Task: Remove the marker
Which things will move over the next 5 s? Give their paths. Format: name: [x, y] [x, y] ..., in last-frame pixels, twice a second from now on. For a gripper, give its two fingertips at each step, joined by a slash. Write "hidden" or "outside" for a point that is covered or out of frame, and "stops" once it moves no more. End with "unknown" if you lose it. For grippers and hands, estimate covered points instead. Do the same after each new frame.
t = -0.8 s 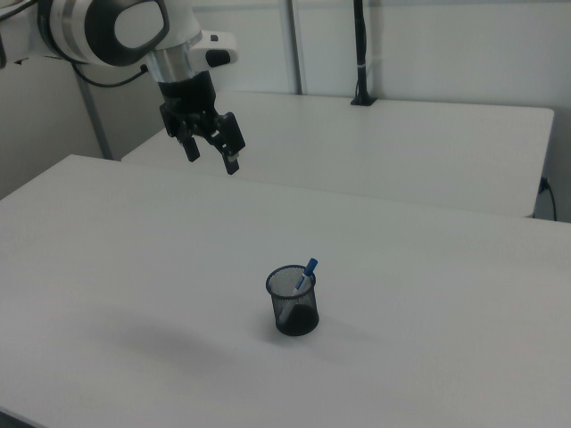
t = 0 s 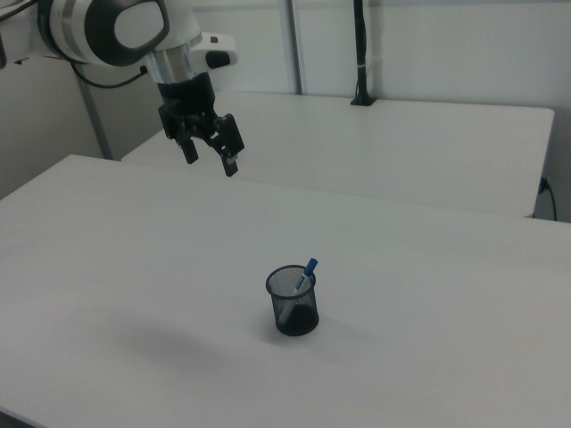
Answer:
blue and white marker: [297, 291] [297, 291] [297, 291] [297, 291] [298, 289] [289, 287] [261, 285] [234, 283] [224, 295] [228, 306] [228, 307]
gripper: [232, 173]/[196, 162] [255, 186]/[209, 186] [308, 227]/[267, 220] [333, 268]/[303, 251] [326, 274]/[315, 266] [324, 244]/[319, 240] [266, 185]/[260, 181] [238, 240]/[231, 238] [246, 268]/[239, 266] [259, 272]/[232, 264] [252, 220]/[220, 208]

